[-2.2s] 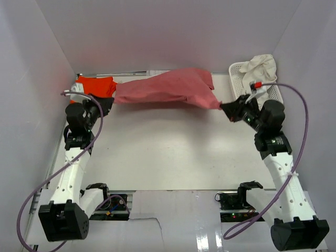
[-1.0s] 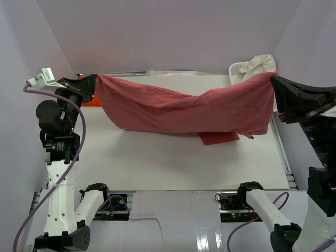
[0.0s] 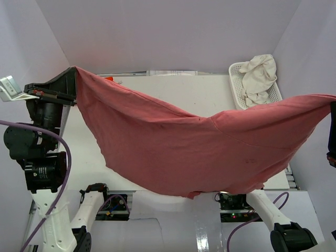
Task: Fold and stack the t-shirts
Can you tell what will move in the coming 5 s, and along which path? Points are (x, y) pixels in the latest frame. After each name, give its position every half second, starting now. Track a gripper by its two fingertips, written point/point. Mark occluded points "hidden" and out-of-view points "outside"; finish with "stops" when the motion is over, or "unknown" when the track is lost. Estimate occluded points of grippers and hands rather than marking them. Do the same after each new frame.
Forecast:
pink t-shirt: (200, 144) (190, 153) (180, 162) (171, 169) (162, 165) (158, 165) (158, 163) (159, 159) (162, 145) (163, 137) (163, 137)
robot's left gripper: (72, 66)/(72, 66) (51, 80)/(51, 80) (2, 86)/(2, 86) (23, 85)/(23, 85) (78, 99)/(78, 99) (99, 108)/(99, 108) (103, 95)/(103, 95) (119, 91)/(119, 91) (124, 78)/(124, 78) (130, 79)/(130, 79) (133, 76)/(133, 76)
robot's right gripper: outside (333, 109)/(333, 109) outside outside (240, 107)/(240, 107) (225, 120)/(225, 120) (221, 108)/(221, 108) (213, 102)/(213, 102) (221, 84)/(221, 84) (227, 85)/(227, 85) (224, 91)/(224, 91)

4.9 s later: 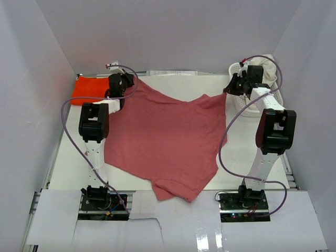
pink t-shirt: (163, 137) (163, 137) (162, 138) (161, 138) (160, 139) (159, 139) (158, 140) (157, 141) (156, 143) (155, 145) (154, 146)
robot's left gripper: (132, 75)/(132, 75) (134, 77)/(134, 77) (130, 84)/(130, 84) (125, 83)/(125, 83) (125, 83)/(125, 83) (123, 80)/(123, 80) (121, 82)/(121, 82) (119, 81)/(119, 81) (117, 87)/(117, 87) (115, 87)/(115, 87) (114, 92)/(114, 92)
robot's right gripper: (225, 91)/(225, 91) (222, 95)/(222, 95) (220, 98)/(220, 98) (216, 104)/(216, 104) (219, 111)/(219, 111) (222, 116)/(222, 116) (223, 123)/(223, 123) (219, 130)/(219, 130) (216, 135)/(216, 135) (213, 143)/(213, 143) (209, 150)/(209, 150)

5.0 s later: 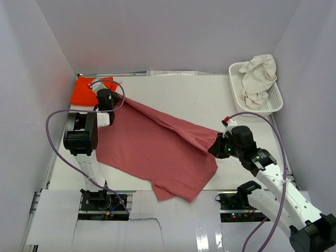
pink t-shirt: (154, 146) (153, 148) (153, 148) (153, 148) (153, 148) (153, 148) (155, 147) (159, 145) (165, 144) (171, 143) (172, 143)
robot's left gripper: (114, 93)/(114, 93) (110, 99)/(110, 99) (101, 107)/(112, 97) (119, 84)/(129, 81) (129, 98)/(135, 96) (129, 102)/(130, 102) (126, 106)/(126, 106) (124, 111)/(124, 111) (128, 116)/(128, 116) (138, 104)/(138, 104) (169, 100)/(170, 100)
robot's right gripper: (209, 150)/(209, 150) (205, 159)/(205, 159) (202, 164)/(213, 163) (208, 154)/(208, 154) (204, 151)/(204, 151) (204, 151)/(204, 151) (204, 149)/(204, 149) (212, 137)/(212, 137) (221, 127)/(221, 127) (219, 115)/(227, 116) (202, 124)/(209, 125)

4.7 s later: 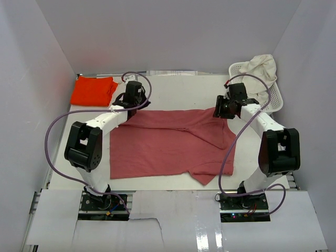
robot's left gripper: (148, 101)/(148, 101) (172, 104)/(172, 104) (172, 113)/(172, 113) (172, 113)/(172, 113) (172, 113)/(172, 113) (173, 114)/(173, 114) (185, 118)/(185, 118) (195, 122)/(195, 122) (198, 129)/(198, 129) stops
robot's right gripper: (213, 116)/(220, 117) (200, 124)/(207, 124) (196, 125)/(201, 125) (198, 125)/(198, 125) (190, 131)/(190, 131) (187, 155)/(198, 154) (198, 136)/(206, 136) (206, 130)/(214, 130) (211, 131)/(215, 131) (213, 130)/(215, 130) (215, 138)/(217, 138)

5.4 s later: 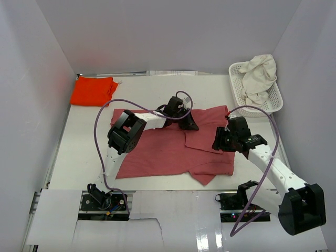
robot's left gripper: (198, 129)/(198, 129) (190, 114)/(190, 114) (121, 115)/(122, 115) (111, 135)/(111, 134) (113, 130)/(114, 129) (114, 132)/(114, 131) stops
robot's right gripper: (213, 147)/(221, 148) (206, 136)/(213, 137) (170, 123)/(177, 121) (142, 121)/(148, 117) (138, 127)/(142, 122) (134, 127)/(138, 122) (131, 127)/(134, 120) (129, 126)/(131, 121) (130, 125)/(130, 125) (128, 127)/(128, 127) (128, 129)/(128, 129)

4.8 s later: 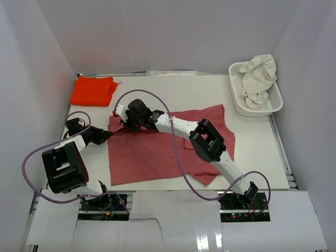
pink t-shirt: (171, 146) (171, 146) (171, 146) (171, 146) (171, 146) (171, 143) (173, 129) (176, 119) stops
robot's left gripper: (112, 133)/(112, 132) (110, 134)/(110, 133) (114, 122)/(115, 120) (130, 117)/(132, 116) (134, 120)/(135, 119) (135, 122)/(136, 121) (141, 109)/(142, 108) (144, 96)/(145, 95) (164, 89)/(166, 89) (186, 106)/(188, 106) (191, 103)/(193, 103)
robot's right gripper: (127, 127)/(127, 127) (126, 136)/(128, 131) (138, 126)/(140, 123) (189, 113)/(194, 112) (199, 121)/(205, 120) (200, 125)/(205, 125) (201, 113)/(206, 113) (203, 100)/(208, 100) (207, 109)/(213, 109) (204, 151)/(210, 150) (207, 154)/(211, 154)

